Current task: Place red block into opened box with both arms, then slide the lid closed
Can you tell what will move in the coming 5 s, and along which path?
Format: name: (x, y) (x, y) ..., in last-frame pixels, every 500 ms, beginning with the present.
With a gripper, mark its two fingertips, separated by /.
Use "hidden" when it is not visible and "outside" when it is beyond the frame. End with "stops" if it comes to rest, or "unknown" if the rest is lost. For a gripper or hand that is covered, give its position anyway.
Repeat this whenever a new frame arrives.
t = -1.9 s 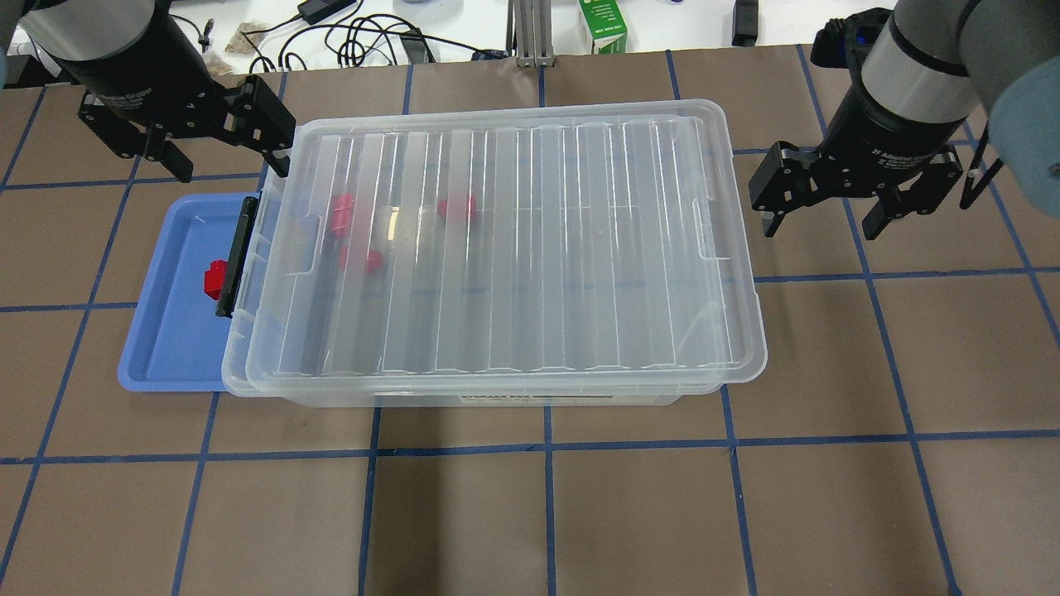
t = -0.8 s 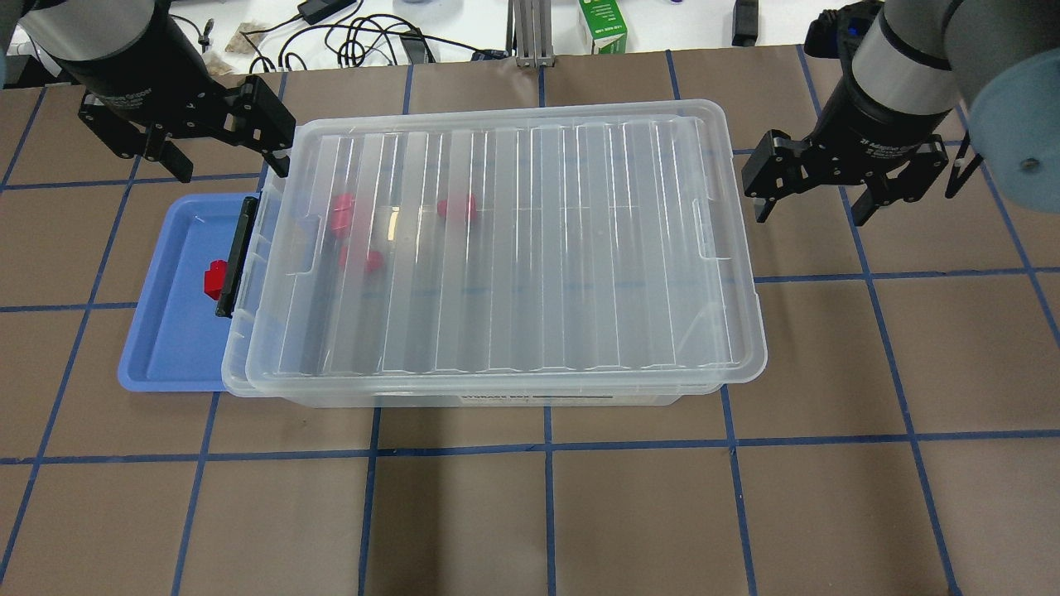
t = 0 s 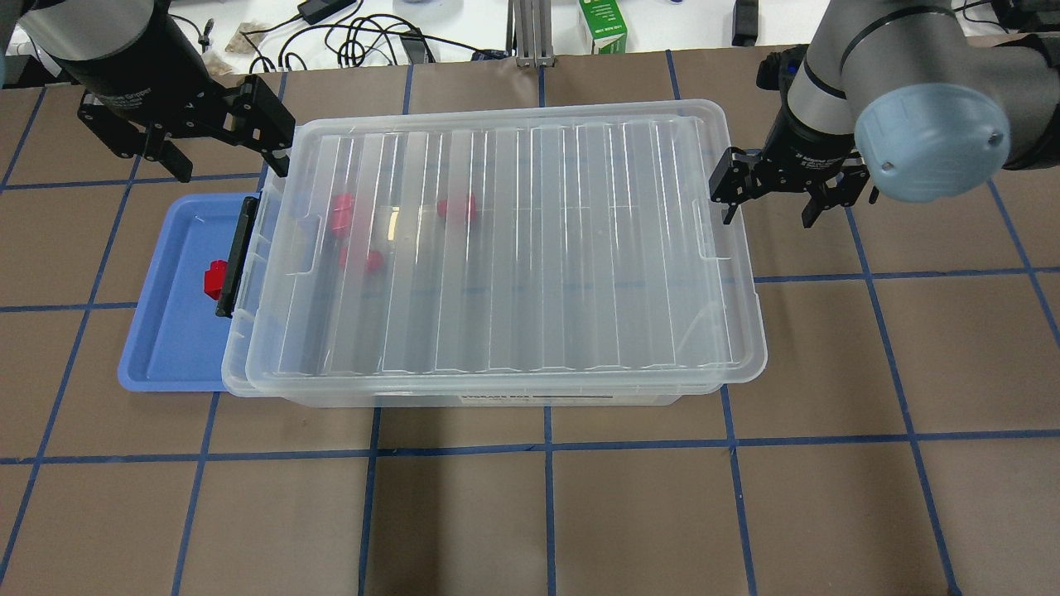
clear plastic lid: (508, 243) (509, 243) (514, 243) (558, 241) (602, 240) (629, 239) (643, 238) stops
robot's left gripper: (193, 173)/(281, 167) (193, 173)/(280, 167) (193, 173)/(281, 167) (193, 173)/(281, 167) (193, 173)/(281, 167) (194, 173)/(281, 167) (194, 173)/(281, 167) (194, 173)/(281, 167) (190, 180)/(277, 175) (142, 191)/(225, 178) (88, 229)/(156, 216)
robot's right gripper: (709, 212)/(778, 214) (706, 224)/(773, 225) (714, 223)/(780, 222) (756, 219)/(822, 213) (800, 213)/(865, 206) (824, 212)/(888, 203) (836, 212)/(899, 203) (839, 210)/(904, 199) (851, 184)/(924, 176) (856, 192)/(941, 190) (862, 198)/(949, 196)

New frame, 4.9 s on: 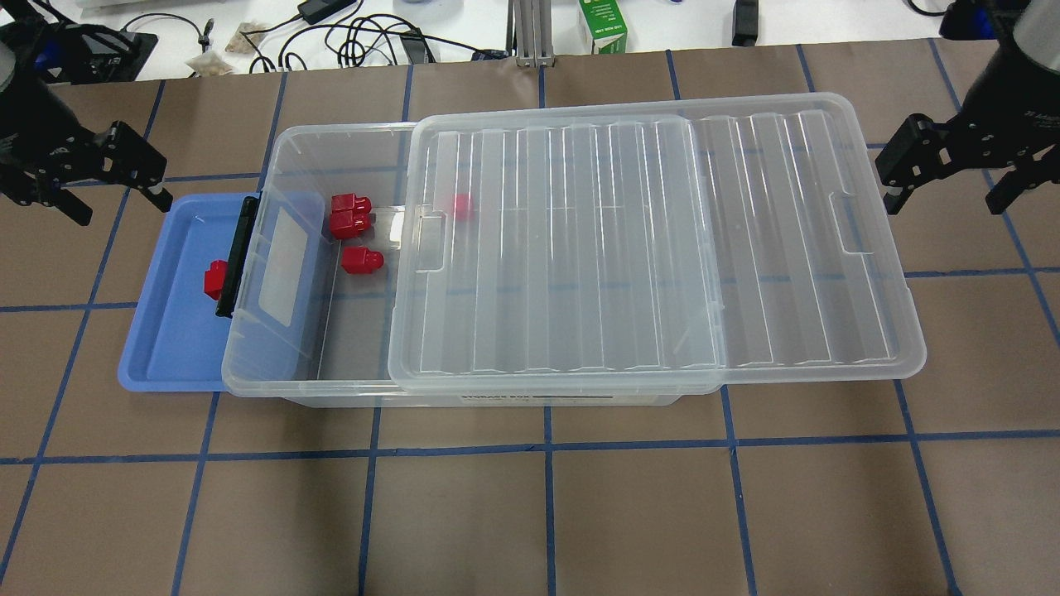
red block: (217, 280) (217, 280) (217, 280) (217, 280) (217, 280) (215, 281) (198, 266) (166, 227) (196, 190) (295, 212) (330, 245)
robot's left gripper: (90, 219)/(164, 205) (99, 243)/(160, 233) (125, 251)/(181, 241) (158, 283)/(210, 267) (177, 296)/(225, 280) (191, 299)/(228, 285) (196, 289)/(215, 283) (154, 246)/(173, 240) (183, 203)/(206, 199) (291, 220)/(314, 218) (317, 253)/(339, 251)

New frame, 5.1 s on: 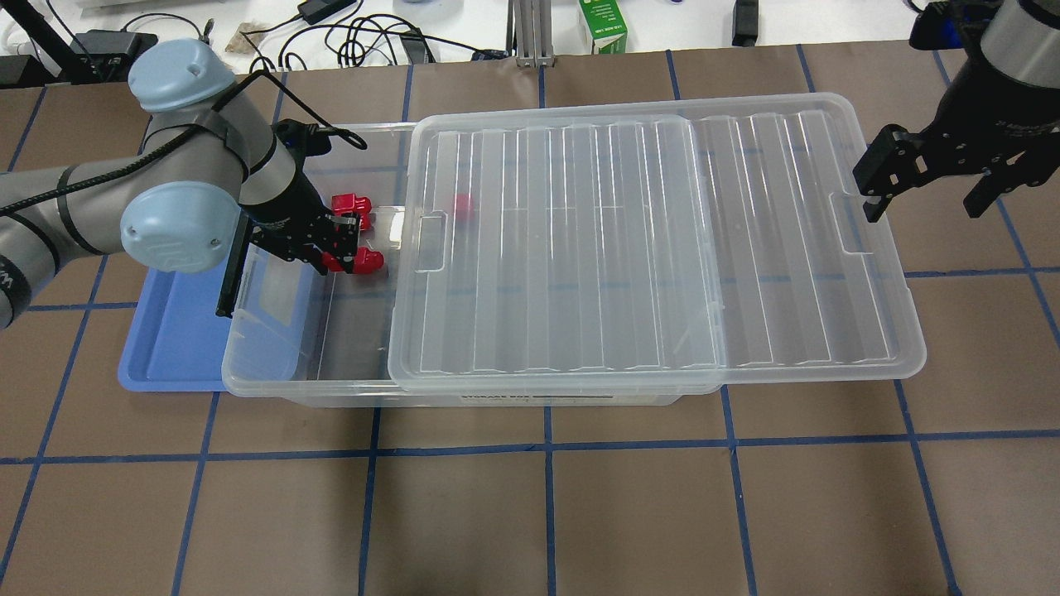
red block: (336, 255) (345, 279) (350, 293) (353, 298) (363, 308) stops
robot's left gripper: (322, 263)/(343, 261) (331, 287)/(352, 285) (336, 301)/(357, 299) (338, 305)/(359, 303) (334, 302)/(360, 299) (314, 283)/(364, 278) (281, 222)/(345, 215) (238, 174)/(313, 167) (208, 169)/(291, 163) (209, 170)/(293, 169) (210, 160)/(294, 158)
robot's right gripper: (841, 205)/(927, 200) (838, 213)/(923, 209) (836, 217)/(920, 212) (836, 216)/(920, 212) (836, 214)/(920, 209) (837, 212)/(920, 208) (852, 204)/(934, 201) (876, 204)/(954, 199) (874, 218)/(948, 213) (869, 224)/(940, 219) (864, 228)/(934, 223)

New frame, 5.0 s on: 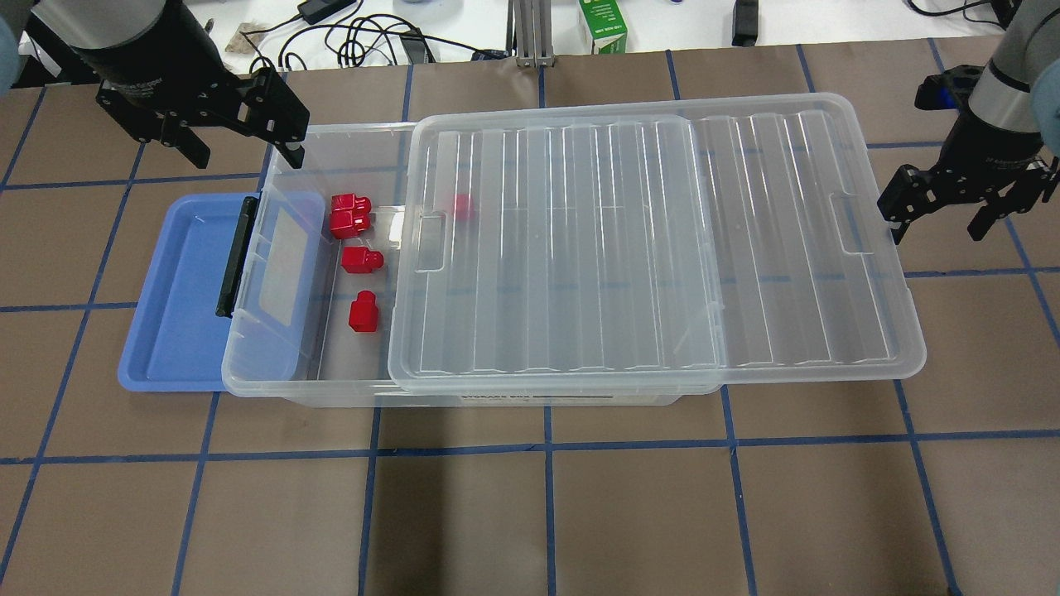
clear plastic lid: (646, 238) (637, 238) (610, 240) (566, 242) (513, 242) (487, 242) stops
robot's right gripper: (864, 228)/(934, 223) (855, 227)/(926, 225) (831, 224)/(899, 225) (785, 226)/(852, 227) (732, 232)/(799, 234) (707, 228)/(774, 231) (722, 181)/(793, 183) (752, 145)/(837, 148) (743, 166)/(830, 168) (737, 174)/(823, 174) (738, 176)/(825, 175)

